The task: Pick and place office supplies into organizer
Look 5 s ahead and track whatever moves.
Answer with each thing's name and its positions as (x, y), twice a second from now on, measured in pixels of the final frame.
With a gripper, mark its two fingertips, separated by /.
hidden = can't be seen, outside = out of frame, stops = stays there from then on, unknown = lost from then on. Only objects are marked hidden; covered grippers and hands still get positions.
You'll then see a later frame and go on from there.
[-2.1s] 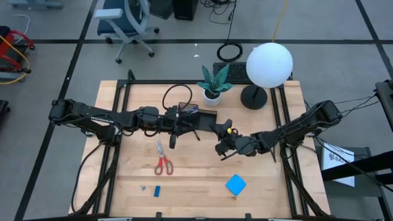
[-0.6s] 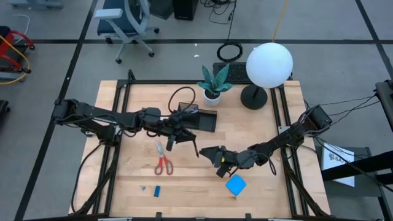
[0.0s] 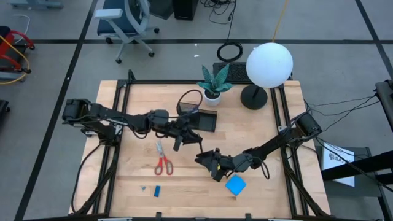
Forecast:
dark pen: (201, 146) (200, 148) (201, 146) (203, 140) (204, 129) (204, 117) (195, 111) (185, 106) (185, 107) stops
robot's left gripper: (202, 140)/(201, 141) (202, 141)/(201, 142) (202, 139)/(201, 143) (197, 134)/(195, 140) (183, 127)/(182, 135) (177, 130)/(176, 139) stops
robot's right gripper: (196, 156)/(195, 160) (193, 158)/(193, 158) (191, 154)/(191, 154) (197, 144)/(197, 143) (206, 129)/(207, 128) (201, 116)/(201, 115) (194, 108)/(195, 107) (179, 100)/(180, 99) (177, 102)/(177, 100) (177, 103)/(179, 99) (180, 104)/(181, 98)

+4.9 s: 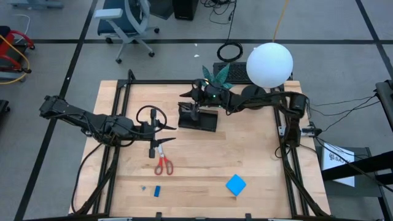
red-handled scissors: (163, 160) (163, 160) (163, 160) (163, 160) (163, 160) (163, 160) (163, 160) (175, 163) (188, 161) (194, 163) (200, 168)
robot's left gripper: (176, 129)/(176, 138) (174, 135)/(173, 144) (162, 156)/(160, 163) (157, 170)/(154, 177) (157, 170)/(154, 177) (158, 171)/(157, 176) (159, 174)/(159, 175) (171, 179)/(171, 180) (182, 177)/(182, 178) (186, 176)/(186, 176) (189, 177)/(188, 177)
robot's right gripper: (178, 102)/(179, 95) (188, 129)/(188, 122) (190, 149)/(188, 143) (190, 145)/(188, 139) (190, 142)/(189, 137) (190, 142)/(189, 137) (191, 139)/(190, 133) (203, 143)/(202, 137) (207, 157)/(205, 152) (209, 165)/(208, 161) (208, 166)/(207, 163)

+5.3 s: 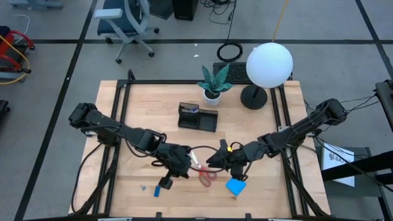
robot's left gripper: (188, 177)/(188, 177) (185, 167)/(184, 170) (187, 167)/(186, 171) (192, 169)/(191, 173) (185, 151)/(184, 155) (174, 136)/(173, 140) stops
robot's right gripper: (208, 166)/(207, 163) (208, 163)/(206, 159) (210, 165)/(208, 160) (213, 172)/(210, 167) (217, 169)/(215, 164) (218, 169)/(216, 164) (216, 176)/(213, 172) (217, 181)/(214, 177) (219, 179)/(216, 175) (218, 176)/(215, 172) (219, 175)/(216, 171)

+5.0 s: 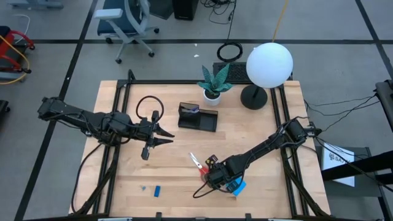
red-handled scissors: (203, 170) (204, 170) (204, 169) (203, 163) (202, 153) (202, 127) (203, 116) stops
robot's left gripper: (175, 137)/(174, 141) (175, 137)/(174, 141) (175, 137)/(174, 141) (175, 137)/(174, 141) (175, 135)/(174, 140) (179, 134)/(179, 138) (186, 130)/(186, 134) (188, 128)/(188, 131) (187, 128)/(188, 132) (187, 125)/(188, 133) (187, 118)/(189, 130)
robot's right gripper: (219, 175)/(216, 171) (223, 175)/(220, 171) (221, 173)/(220, 172) (220, 173)/(219, 173) (215, 163)/(215, 162) (210, 135)/(210, 135) (208, 126)/(208, 125) (205, 125)/(205, 124) stops

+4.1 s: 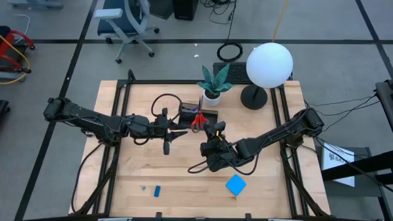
red-handled scissors: (200, 117) (200, 117) (201, 116) (201, 116) (201, 117) (200, 118) (201, 123) (202, 130) (201, 134) stops
robot's left gripper: (187, 128)/(188, 132) (187, 123)/(188, 133) (188, 118)/(191, 130) (194, 117)/(197, 128) (195, 119)/(197, 127) (196, 125)/(196, 126) (196, 128)/(197, 129) (195, 141)/(195, 142) (194, 146)/(194, 147) (193, 150)/(193, 151) (193, 151)/(193, 152)
robot's right gripper: (205, 125)/(205, 124) (205, 125)/(205, 124) (206, 123)/(206, 122) (206, 123)/(206, 122) (204, 124)/(204, 124) (205, 126)/(205, 125) (206, 137)/(207, 134) (207, 147)/(204, 146) (208, 150)/(204, 149) (204, 148)/(203, 148) (203, 149)/(203, 149)

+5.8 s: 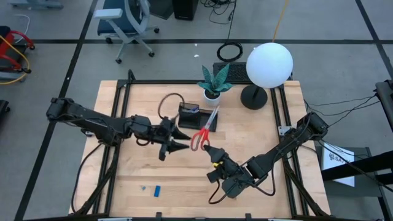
red-handled scissors: (204, 131) (200, 122) (193, 117) (199, 114) (201, 111) (201, 109) (199, 108) (198, 107) (197, 105) (195, 106) (192, 107)
robot's left gripper: (191, 140)/(189, 148) (178, 117)/(180, 126) stops
robot's right gripper: (205, 146)/(205, 145) (199, 137)/(199, 136) (192, 129)/(192, 127) (200, 122)/(201, 121) (205, 116)/(205, 114) (203, 114)/(204, 112) (201, 111)/(202, 110) stops

